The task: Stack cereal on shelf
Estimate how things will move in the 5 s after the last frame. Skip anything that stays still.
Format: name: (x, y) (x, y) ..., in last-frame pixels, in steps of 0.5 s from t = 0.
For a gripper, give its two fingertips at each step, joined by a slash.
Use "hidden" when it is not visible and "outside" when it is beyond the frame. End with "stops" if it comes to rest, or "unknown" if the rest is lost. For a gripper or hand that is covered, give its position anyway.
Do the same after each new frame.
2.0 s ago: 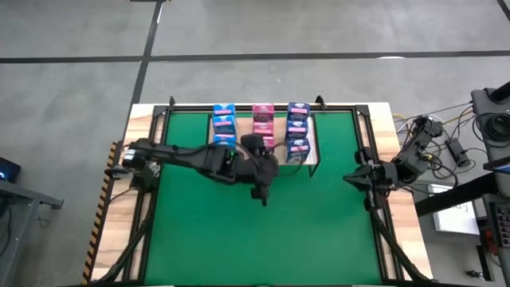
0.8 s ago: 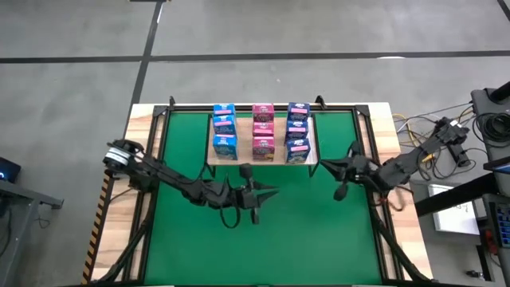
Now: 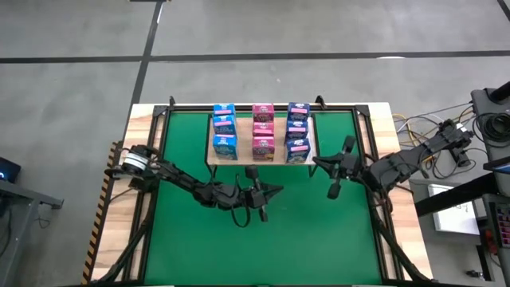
robot's left gripper: (283, 187)/(283, 187) (272, 172)/(272, 172) (246, 160)/(246, 160) (235, 155)/(235, 155) (236, 155)/(236, 155) (236, 155)/(236, 155) (231, 151)/(231, 151) stops
robot's right gripper: (312, 158)/(312, 158) (301, 169)/(301, 169) (292, 172)/(292, 172) (290, 165)/(290, 165) (289, 161)/(289, 161) (287, 163)/(287, 163) (289, 134)/(289, 134) (293, 119)/(293, 119) (294, 123)/(294, 123) (294, 123)/(294, 123) (294, 114)/(294, 114)

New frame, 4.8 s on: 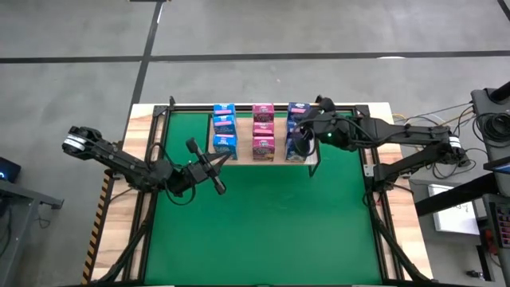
robot's left gripper: (232, 151)/(232, 151) (232, 151)/(232, 151) (232, 151)/(232, 151) (232, 151)/(232, 151) (217, 156)/(217, 156) (201, 167)/(201, 167) (199, 201)/(199, 201) (186, 188)/(186, 188) (194, 188)/(194, 188) stops
robot's right gripper: (293, 120)/(293, 120) (293, 105)/(293, 105) (291, 102)/(291, 102) (289, 104)/(289, 104) (291, 110)/(291, 110) (304, 146)/(304, 146) (317, 158)/(317, 158) (327, 162)/(327, 162) (322, 168)/(322, 168) stops

